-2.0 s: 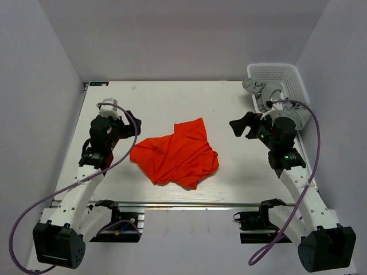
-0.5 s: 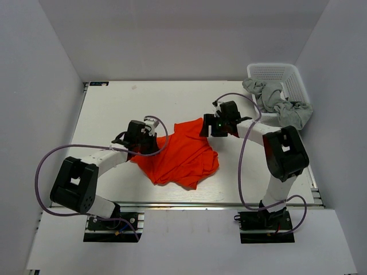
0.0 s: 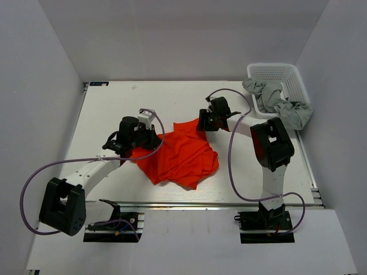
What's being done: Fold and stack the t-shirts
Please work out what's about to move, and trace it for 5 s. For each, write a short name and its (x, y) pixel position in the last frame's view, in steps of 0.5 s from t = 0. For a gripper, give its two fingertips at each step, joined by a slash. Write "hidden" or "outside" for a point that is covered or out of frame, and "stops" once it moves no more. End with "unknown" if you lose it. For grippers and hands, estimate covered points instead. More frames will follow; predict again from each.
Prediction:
red t-shirt: (177, 155) (177, 155) (187, 113) (190, 105) (184, 108) (187, 131) (186, 147) (188, 150) (188, 150) (187, 147) (181, 140)
robot's left gripper: (161, 141)/(161, 141) (161, 141)/(161, 141) (159, 113)/(159, 113) (138, 83)/(138, 83) (120, 89)/(120, 89) (122, 87)/(122, 87) (146, 107)/(160, 110) (144, 108)/(161, 111) (164, 146)/(178, 149) (160, 138)/(175, 140) (150, 117)/(166, 120)
robot's right gripper: (197, 130)/(204, 129) (198, 128)/(198, 128) (218, 85)/(218, 85) (251, 55)/(251, 55) (272, 56)/(272, 56) (284, 63)/(284, 63) (234, 96)/(234, 96) (228, 97)/(246, 96) (213, 124)/(229, 123) (209, 139)/(224, 139) (206, 141)/(220, 141)

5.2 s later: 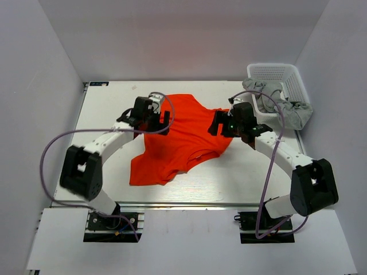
red t-shirt: (178, 137) (178, 137) (178, 137) (179, 137) (180, 135) (187, 127) (200, 110) (207, 101) (213, 104) (207, 108) (198, 82)
robot's left gripper: (152, 126)/(168, 130) (144, 169)/(161, 167) (142, 180)/(159, 177) (145, 180)/(162, 179) (153, 178)/(153, 178) (164, 147)/(164, 147) (142, 95)/(142, 95) (107, 70)/(107, 70) (94, 67)/(94, 67) (127, 49)/(127, 49) (129, 21)/(129, 21)
robot's right gripper: (209, 130)/(224, 131) (224, 136)/(241, 140) (227, 133)/(240, 137) (222, 140)/(233, 143) (225, 142)/(225, 142) (229, 121)/(229, 121) (253, 75)/(253, 75) (297, 48)/(297, 48) (326, 50)/(326, 50) (281, 37)/(281, 37) (250, 18)/(250, 18)

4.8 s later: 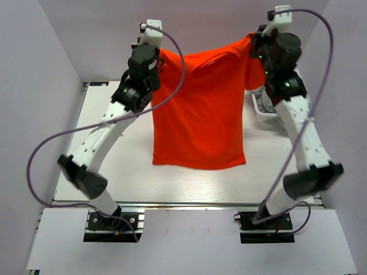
red t-shirt: (202, 107) (194, 48) (195, 92) (191, 125) (194, 140) (196, 141) (195, 141) (185, 143) (175, 147) (171, 148) (171, 148)
robot's left gripper: (141, 47)/(141, 47) (121, 35)/(121, 35) (142, 109)/(142, 109) (157, 161)/(157, 161) (158, 188)/(171, 191) (161, 135)/(178, 138) (156, 122)/(172, 123) (132, 140)/(148, 135) (136, 172)/(153, 166) (131, 136)/(148, 132) (123, 137)/(140, 132)
robot's right gripper: (253, 34)/(253, 34) (253, 19)/(253, 19) (243, 94)/(243, 94) (247, 135)/(247, 135) (249, 169)/(260, 172) (239, 140)/(257, 145) (223, 148)/(240, 152) (213, 137)/(228, 139) (196, 129)/(209, 127) (189, 107)/(204, 105) (193, 115)/(207, 113)

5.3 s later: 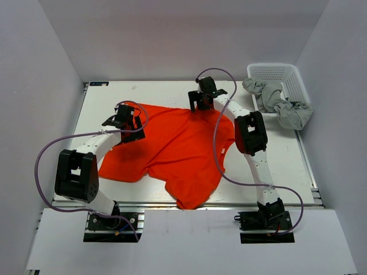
red t-shirt: (171, 148) (172, 147) (172, 146) (172, 143) (175, 138) (179, 133) (185, 125) stops
robot's left gripper: (122, 142)/(139, 137) (122, 139)/(139, 135) (128, 136)/(145, 133) (127, 130)/(143, 126) (130, 124)/(145, 121) (132, 118)/(147, 116) (128, 138)/(144, 134) (122, 173)/(136, 163) (130, 170)/(131, 169) stops
robot's right gripper: (193, 111)/(207, 108) (194, 101)/(207, 96) (195, 95)/(210, 90) (202, 149)/(216, 148) (201, 157)/(216, 156) (211, 139)/(226, 140) (220, 117)/(235, 117) (231, 147)/(248, 151) (234, 158)/(251, 163) (233, 166)/(245, 172) (229, 165)/(238, 169)

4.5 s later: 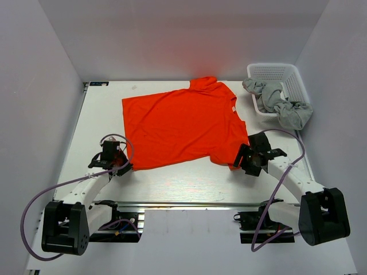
red t-shirt: (185, 125) (185, 125) (185, 125) (187, 129) (189, 133) (188, 129) (188, 124) (188, 120) stops
robot's left gripper: (131, 167)/(131, 167) (131, 168)/(131, 168) (131, 167)/(131, 167) (129, 169)/(129, 169) (132, 168)/(132, 168) (132, 152)/(132, 152) (126, 144)/(126, 144) (124, 135)/(124, 135) (119, 136)/(132, 127) (122, 129)/(136, 121) (137, 144)/(151, 137)
robot's right gripper: (233, 166)/(245, 172) (229, 165)/(238, 169) (233, 167)/(233, 167) (246, 173)/(246, 173) (244, 175)/(244, 175) (236, 144)/(236, 144) (241, 125)/(241, 125) (237, 111)/(237, 111) (228, 101)/(229, 101) (227, 112)/(243, 109) (234, 136)/(251, 136)

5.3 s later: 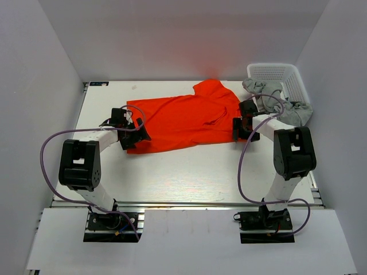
red t-shirt: (188, 119) (184, 120) (183, 120) (182, 120) (185, 129) (187, 138) (187, 142) stops
robot's left gripper: (135, 146)/(149, 139) (128, 146)/(143, 139) (126, 145)/(142, 139) (126, 146)/(142, 140) (128, 148)/(143, 142) (127, 171)/(143, 162) (123, 150)/(138, 141) (119, 155)/(135, 146) stops
robot's right gripper: (237, 141)/(251, 141) (254, 134)/(260, 134) (245, 128)/(253, 128) (221, 132)/(231, 132) (226, 135)/(236, 139) (230, 159)/(243, 164) (214, 148)/(227, 149) (203, 149)/(216, 150) (198, 135)/(210, 136) (203, 132)/(217, 132) (204, 150)/(217, 150)

